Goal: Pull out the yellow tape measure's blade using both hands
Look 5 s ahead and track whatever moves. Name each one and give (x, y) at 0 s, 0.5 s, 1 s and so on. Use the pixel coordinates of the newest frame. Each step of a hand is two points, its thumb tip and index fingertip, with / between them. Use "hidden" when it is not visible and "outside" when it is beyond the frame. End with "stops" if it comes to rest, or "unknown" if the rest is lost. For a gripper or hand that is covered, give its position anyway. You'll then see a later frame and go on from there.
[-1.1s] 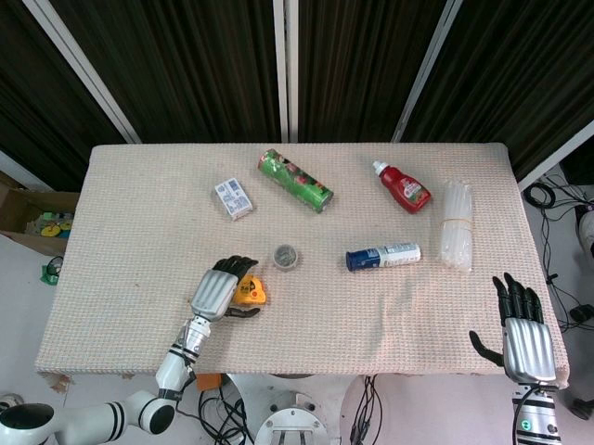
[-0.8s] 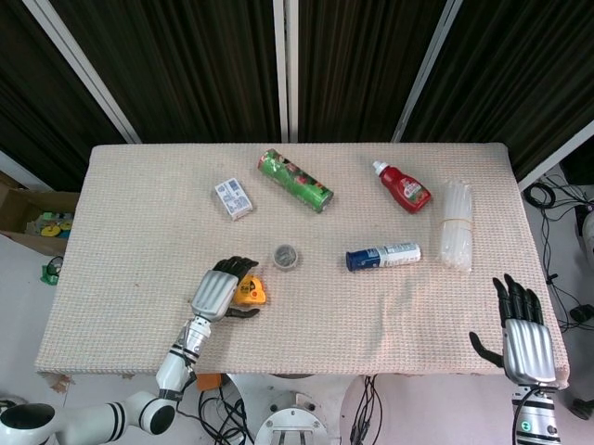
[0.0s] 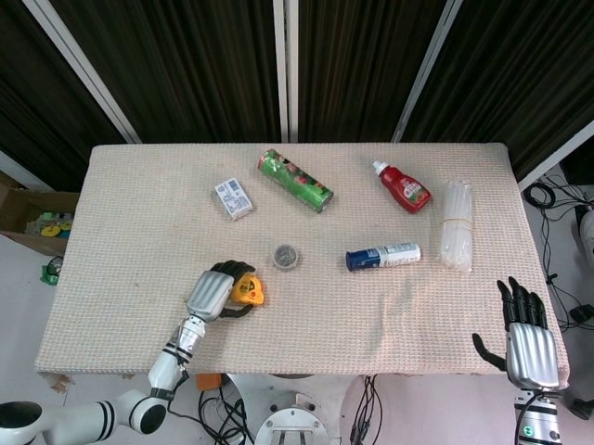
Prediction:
yellow tape measure: (246, 290) (245, 292) (246, 283) (266, 259) (288, 257) (298, 257) (303, 259) stops
left robot hand: (253, 305)/(255, 270) (249, 305)/(256, 274) (250, 297)/(254, 265) (273, 274)/(267, 240) (296, 270)/(286, 238) (307, 269)/(297, 237) (311, 272)/(302, 240) stops
right robot hand: (474, 334)/(499, 281) (476, 334)/(500, 281) (473, 332)/(497, 279) (432, 302)/(452, 249) (355, 277)/(360, 231) (328, 273)/(330, 235) (319, 270)/(321, 234) (316, 269)/(318, 234) (318, 267)/(319, 235) (317, 263)/(319, 240) (322, 259)/(320, 252)

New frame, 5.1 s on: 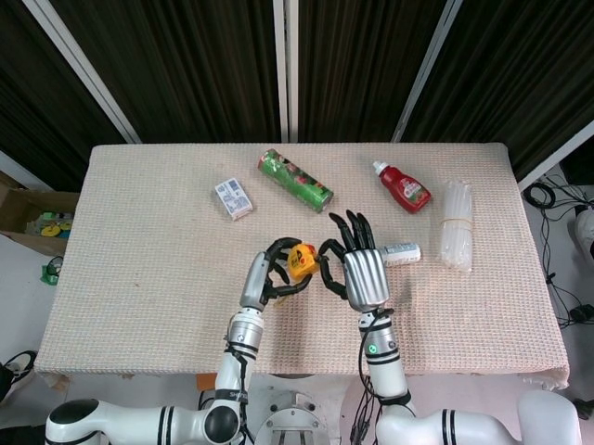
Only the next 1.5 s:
yellow tape measure: (303, 261) (298, 261) (283, 260) (242, 248)
left robot hand: (311, 274)/(302, 242) (305, 273)/(296, 240) (289, 273)/(283, 240) (247, 263)/(243, 230)
right robot hand: (323, 259)/(320, 255) (330, 255)/(326, 252) (363, 246)/(360, 242) (414, 240)/(410, 235)

